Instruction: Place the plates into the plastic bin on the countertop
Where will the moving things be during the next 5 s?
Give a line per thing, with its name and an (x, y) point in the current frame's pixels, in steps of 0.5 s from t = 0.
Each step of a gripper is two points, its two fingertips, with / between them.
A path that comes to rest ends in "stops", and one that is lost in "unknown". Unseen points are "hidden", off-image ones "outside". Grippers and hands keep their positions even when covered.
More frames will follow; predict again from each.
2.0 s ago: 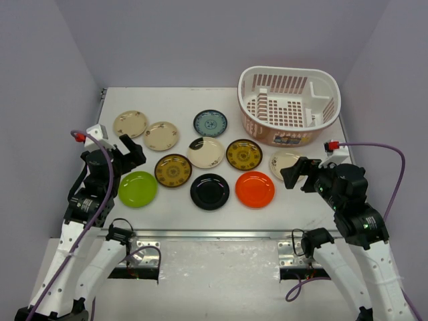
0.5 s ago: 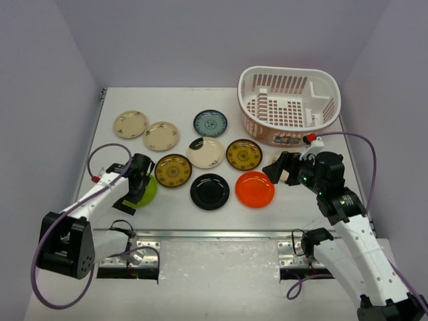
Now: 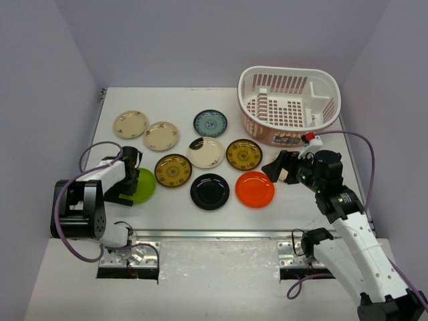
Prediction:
green plate: (137, 185) (138, 168) (139, 168) (138, 163) (153, 154) (210, 157) (218, 159) (264, 115) (299, 94) (290, 103) (287, 109)
robot's left gripper: (129, 205)/(134, 186) (128, 187)/(132, 177) (128, 185)/(129, 182) (129, 181)/(129, 181) (134, 153)/(134, 153) (189, 155)/(189, 155) (199, 160)/(199, 160) (147, 141)/(169, 134) (134, 161)/(158, 156) (135, 161)/(160, 157) (140, 178)/(162, 166)
robot's right gripper: (263, 167)/(282, 166) (262, 166)/(281, 165) (262, 167)/(281, 166) (261, 167)/(279, 165) (243, 167)/(255, 165) (234, 156)/(246, 154) (235, 160)/(236, 160) (271, 128)/(271, 128) (312, 98)/(312, 98) (300, 106)/(301, 107) (297, 81)/(310, 98)

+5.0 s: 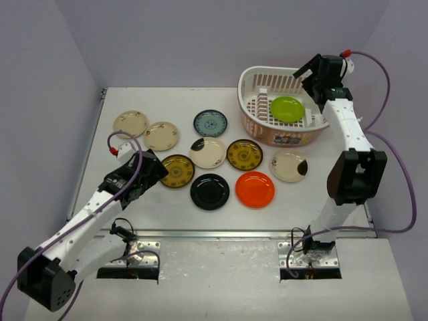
yellow patterned plate: (176, 171) (176, 171) (172, 171) (172, 169) (197, 162) (241, 134) (293, 99) (291, 102) (286, 109) stops
black plate: (210, 192) (210, 192) (210, 192) (210, 192) (210, 192) (210, 192) (210, 192) (210, 192) (210, 192) (213, 191) (212, 182)
robot's left gripper: (141, 182)/(162, 170) (145, 184)/(162, 171) (160, 178)/(160, 178) (151, 173)/(151, 173) (177, 162)/(177, 162) (152, 150)/(171, 142) (143, 156)/(165, 152) (159, 173)/(179, 170) (176, 191)/(195, 189) (190, 189)/(198, 188) (190, 179)/(190, 179)
robot's right gripper: (297, 73)/(311, 91) (260, 120)/(275, 123) (255, 135)/(269, 136) (231, 141)/(241, 139) (210, 154)/(216, 153) (244, 136)/(244, 136) (310, 95)/(310, 95) (301, 105)/(302, 107) (297, 78)/(310, 95) (249, 132)/(263, 134) (247, 156)/(258, 155)

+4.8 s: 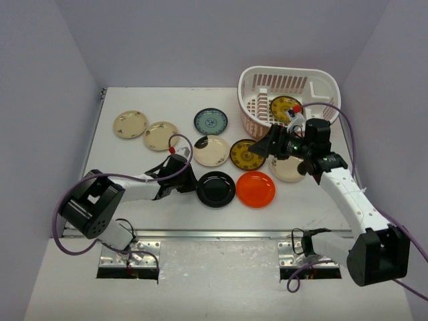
black plate: (216, 189) (209, 174) (224, 165) (274, 121) (295, 102) (289, 107) stops
cream plate with dark patch: (211, 150) (211, 150) (211, 150) (211, 150) (211, 150) (211, 150) (211, 150) (215, 151) (211, 155) (213, 165) (226, 158)
robot's left gripper: (199, 186)/(199, 186) (189, 171)/(189, 171) (201, 172)/(201, 172) (161, 153)/(183, 148) (171, 174)/(193, 171) (179, 168)/(200, 166) (185, 163)/(204, 159) (197, 152)/(203, 151) (191, 157)/(191, 157) (197, 162)/(197, 162) (181, 163)/(198, 158)
robot's right gripper: (250, 148)/(263, 149) (234, 172)/(243, 171) (231, 175)/(232, 175) (284, 128)/(284, 128) (305, 101)/(305, 101) (294, 97)/(305, 112) (279, 83)/(297, 94) (256, 152)/(270, 152) (251, 154)/(263, 156) (229, 160)/(239, 162) (238, 154)/(238, 154)

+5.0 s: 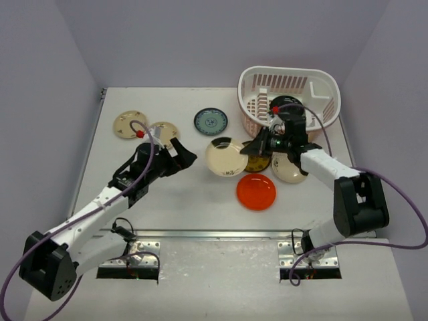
cream plate with dark patch: (227, 157) (268, 123) (288, 106) (287, 108) (287, 108) (287, 108) (287, 108) hidden (287, 108) stops
orange plate: (256, 192) (256, 192) (256, 192) (256, 192) (260, 193) (247, 183) (238, 178) (262, 138) (289, 92) (292, 92) (288, 106)
robot's left gripper: (176, 162)/(195, 156) (158, 167)/(179, 163) (171, 178)/(190, 175) (210, 193)/(228, 195) (238, 186)/(247, 187) (226, 185)/(226, 185) (217, 172)/(217, 172) (197, 170)/(219, 168) (166, 177)/(190, 176) (183, 181)/(205, 182) (198, 177)/(220, 177)
robot's right gripper: (242, 151)/(242, 151) (308, 101)/(308, 101) (299, 102)/(306, 115) (298, 75)/(312, 92) (264, 161)/(276, 166) (264, 169)/(278, 172) (250, 181)/(255, 181) (253, 172)/(253, 172) (300, 97)/(300, 97) (298, 99)/(298, 101) (297, 80)/(306, 99)

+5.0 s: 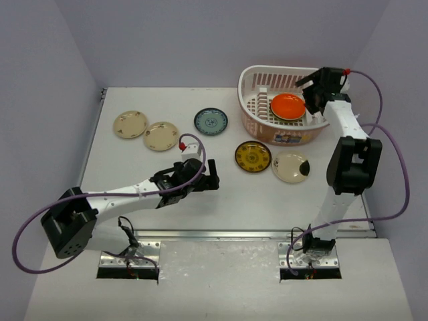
yellow patterned plate: (253, 156) (253, 156) (254, 158) (234, 174) (237, 173) (267, 130) (292, 101) (292, 102) (288, 106) stops
robot's left gripper: (195, 178)/(217, 178) (226, 158)/(243, 157) (240, 154)/(240, 154) (217, 169)/(217, 169) (219, 171)/(219, 171) (183, 154)/(203, 150) (162, 170)/(185, 169) (160, 170)/(183, 170) (146, 161)/(171, 161) (132, 164)/(158, 161) (136, 164)/(162, 163)
robot's right gripper: (296, 84)/(305, 102) (278, 115)/(290, 125) (266, 160)/(277, 165) (261, 167)/(271, 174) (252, 174)/(252, 174) (274, 145)/(274, 145) (307, 101)/(307, 101) (297, 96)/(303, 113) (303, 77)/(317, 94) (299, 163)/(315, 179) (301, 170)/(308, 180)

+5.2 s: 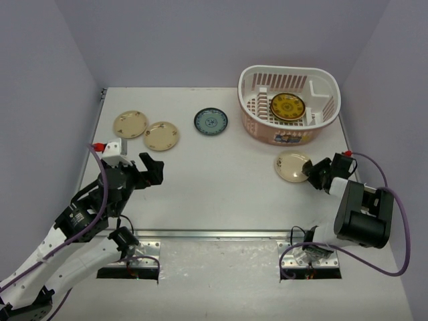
cream plate with dark patch: (294, 166) (292, 168) (296, 151) (301, 107) (295, 85) (290, 103) stops
robot's left gripper: (137, 164)/(162, 163) (134, 164)/(160, 162) (132, 164)/(158, 161) (131, 163)/(157, 161) (130, 163)/(156, 160) (129, 163)/(155, 159) (129, 163)/(155, 159) (125, 163)/(151, 158) stops
robot's right gripper: (303, 172)/(306, 177) (305, 178)/(305, 178) (309, 167)/(309, 167) (310, 123)/(310, 123) (307, 96)/(307, 96) (300, 100)/(304, 110) (289, 77)/(298, 95) (224, 128)/(240, 133) (215, 134)/(226, 147) (213, 131)/(217, 138) (216, 134)/(217, 137)

